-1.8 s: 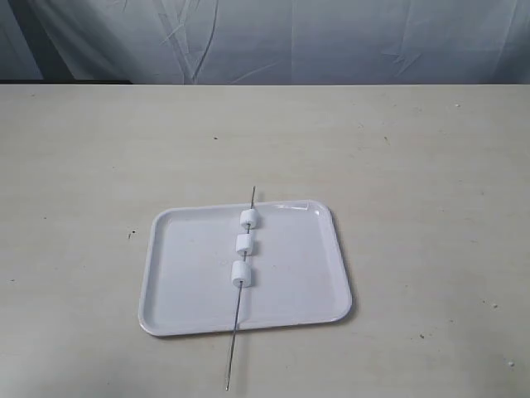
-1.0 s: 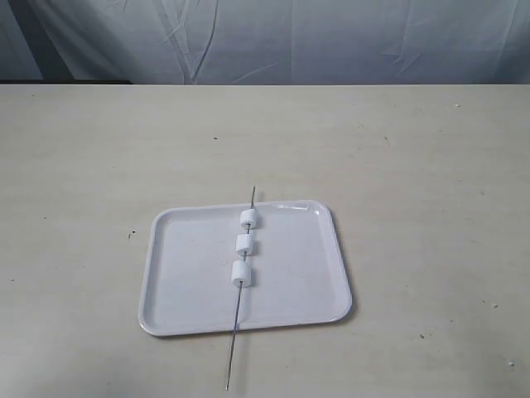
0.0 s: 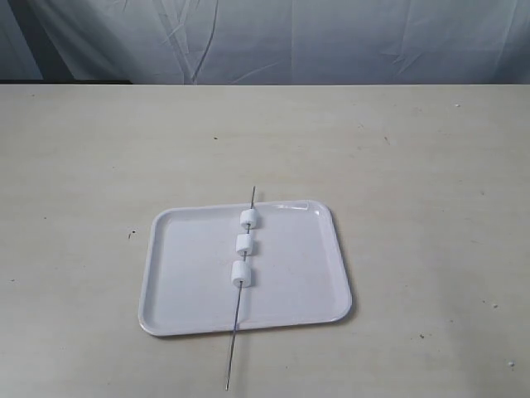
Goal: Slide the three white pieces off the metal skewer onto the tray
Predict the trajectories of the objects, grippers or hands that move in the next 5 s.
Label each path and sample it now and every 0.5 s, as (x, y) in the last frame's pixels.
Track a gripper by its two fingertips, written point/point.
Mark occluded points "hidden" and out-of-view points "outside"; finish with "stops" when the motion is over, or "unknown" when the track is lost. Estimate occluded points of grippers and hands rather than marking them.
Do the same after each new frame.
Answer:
metal skewer: (240, 288) (240, 288) (240, 288) (240, 288) (240, 288) (240, 288) (240, 288) (240, 288) (240, 288) (240, 288) (228, 287)
white cylindrical piece: (248, 218) (248, 218) (248, 218) (248, 218) (248, 218) (248, 218) (248, 218) (248, 218) (248, 218) (248, 218) (227, 218)
robot's left gripper: outside outside outside outside (111, 146)/(111, 147) (148, 214)/(159, 218) (155, 234)/(175, 233) (157, 231)/(177, 229) (158, 229)/(178, 227) (161, 230)/(180, 228) (163, 228)/(181, 225)
robot's right gripper: outside outside outside outside (456, 214)/(456, 214) (290, 292)/(323, 294) (207, 318)/(246, 322) (217, 355)/(258, 353) (210, 350)/(248, 349) (200, 361)/(237, 359) (204, 357)/(238, 356)

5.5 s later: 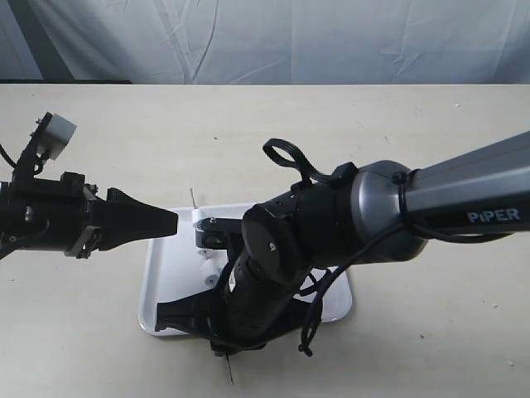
metal skewer: (212, 286) (212, 286) (216, 285) (203, 254) (238, 258) (218, 273) (211, 271) (205, 268) (205, 267) (207, 266) (213, 273)
white cylindrical piece: (200, 218) (201, 217) (209, 216) (192, 182) (214, 174) (196, 192) (191, 188) (186, 185) (186, 181) (187, 177) (186, 170)
white cylindrical piece: (204, 245) (205, 244) (212, 243) (196, 209) (224, 206) (205, 230) (200, 227) (194, 224) (194, 223) (195, 222) (201, 231)
white cylindrical piece: (210, 272) (210, 271) (215, 270) (202, 240) (234, 241) (218, 272) (212, 270) (206, 268) (206, 268) (208, 268) (215, 279)
robot's left gripper: (163, 228)/(182, 224) (165, 228)/(183, 225) (165, 228)/(183, 225) (165, 224)/(183, 220) (158, 201)/(183, 191) (180, 195)/(204, 183) (190, 187)/(205, 174) (202, 194)/(213, 175) (204, 192)/(212, 178) (206, 184)/(211, 174) (205, 167)/(208, 156)
robot's right gripper: (213, 349)/(220, 349) (212, 350)/(218, 350) (214, 350)/(216, 350) (204, 322)/(206, 322) (246, 332)/(248, 331) (232, 384)/(234, 383) (217, 387)/(219, 386) (215, 385)/(217, 384) (215, 384)/(217, 384) (218, 387)/(220, 386) (225, 396)/(227, 396)

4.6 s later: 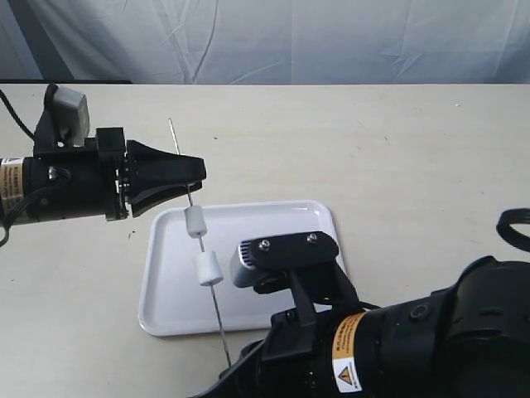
metal skewer: (208, 265) (214, 275) (219, 285) (226, 301) (243, 327) (253, 322) (248, 317) (245, 311) (236, 288) (257, 257) (264, 266)
white cylindrical piece: (187, 177) (186, 168) (184, 159) (182, 149) hidden hidden hidden (208, 263) stops
white cylindrical piece: (195, 221) (203, 233) (209, 245) (216, 261) (227, 284) (239, 279) (236, 274) (233, 270) (226, 246) (250, 209) (257, 216)
white cylindrical piece: (208, 268) (217, 281) (223, 294) (229, 310) (243, 332) (255, 328) (252, 322) (248, 318) (238, 295) (257, 254) (265, 260)
robot's left gripper: (206, 179)/(210, 169) (205, 167)/(208, 156) (203, 164)/(208, 153) (198, 150)/(203, 139) (195, 161)/(201, 151) (177, 228)/(188, 223) (193, 259)/(202, 253) (200, 253)/(215, 243) (179, 215)/(187, 201) (181, 230)/(190, 213) (229, 217)/(236, 196)
robot's right gripper: (219, 388)/(221, 387) outside outside outside outside outside outside outside outside (257, 360)/(259, 360) (265, 377)/(267, 377)

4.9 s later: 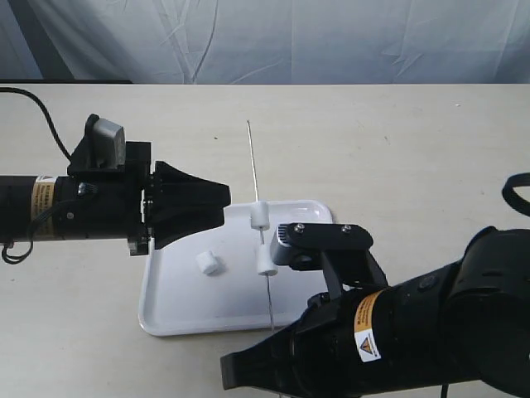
metal skewer: (266, 265) (257, 266) (259, 260) (260, 264) (246, 259) (237, 254) (226, 248) (226, 250) (225, 255) (223, 262) (221, 288)
white cylindrical piece: (259, 216) (250, 216) (255, 212) (257, 216) (244, 210) (235, 203) (224, 197) (224, 199) (225, 207) (226, 208) (218, 211)
white cylindrical piece: (267, 260) (257, 261) (259, 259) (261, 263) (248, 256) (238, 250) (227, 242) (227, 245) (225, 254) (223, 260) hidden
robot's left gripper: (228, 218)/(235, 196) (231, 229)/(238, 208) (257, 226)/(265, 206) (226, 230)/(235, 211) (226, 214)/(234, 195) (226, 207)/(234, 188) (238, 207)/(245, 189) (239, 208)/(244, 199) (240, 211)/(245, 203) (241, 210)/(245, 202) (244, 189)/(248, 182)
robot's right gripper: (264, 372)/(266, 372) (257, 378)/(259, 378) (254, 375)/(256, 375) (255, 374)/(257, 374) (248, 375)/(250, 375) (229, 360)/(231, 359) (215, 353)/(217, 353) (217, 356)/(219, 356) (214, 376)/(216, 376) (208, 387)/(210, 386) outside/(213, 396)

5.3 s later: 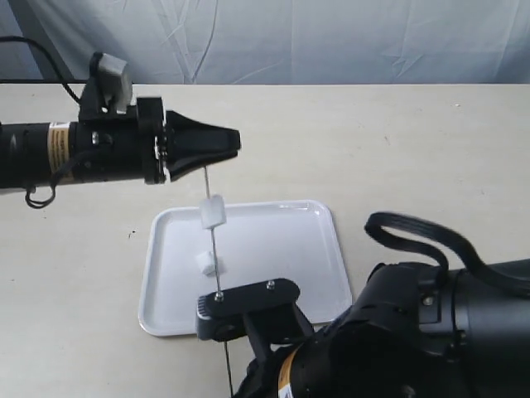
metal skewer: (220, 303) (219, 303) (210, 280) (209, 277) (210, 274) (210, 274) (210, 274) (210, 274) (210, 272) (210, 268) (212, 271)
white cylindrical piece: (213, 212) (210, 218) (205, 195) (205, 192) (208, 190) (210, 189) (209, 190) (209, 189) (209, 188) (211, 183) (211, 172)
robot's left gripper: (243, 149)/(246, 142) (208, 138)/(211, 131) (174, 201)/(184, 184) (195, 202)/(204, 191) (205, 194)/(213, 184) (205, 196)/(214, 186) (203, 195)/(213, 186) (205, 192)/(211, 187) (205, 190)/(211, 184) (208, 183)/(209, 182) (210, 166)/(210, 166)

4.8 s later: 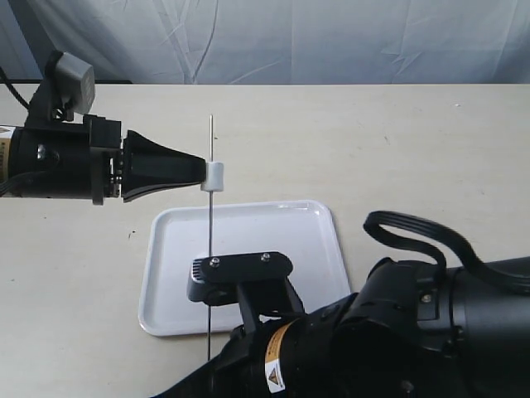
metal skewer: (210, 263) (218, 288) (224, 307) (227, 321) (225, 315) (222, 303) (223, 301) (236, 257) (226, 231) (216, 205) (210, 190)
white cylindrical piece: (212, 177) (209, 164) (199, 166) (186, 180) (180, 253) (185, 251) stops
white cylindrical piece: hidden hidden hidden hidden hidden hidden hidden (238, 271) (228, 241) (218, 212) (211, 195)
robot's left gripper: (210, 170)/(210, 170) (207, 157)/(207, 157) (204, 139)/(205, 138) (183, 177)/(183, 177) (179, 250)/(179, 250) (183, 247)/(184, 247) (173, 249)/(194, 243) (186, 210)/(198, 195) (207, 204)/(218, 192) (208, 191)/(218, 182) (223, 200)/(234, 194)
robot's right gripper: outside outside outside outside outside outside outside (225, 383)/(226, 383) (232, 311)/(234, 311) (201, 305)/(203, 305) (189, 305)/(191, 305)

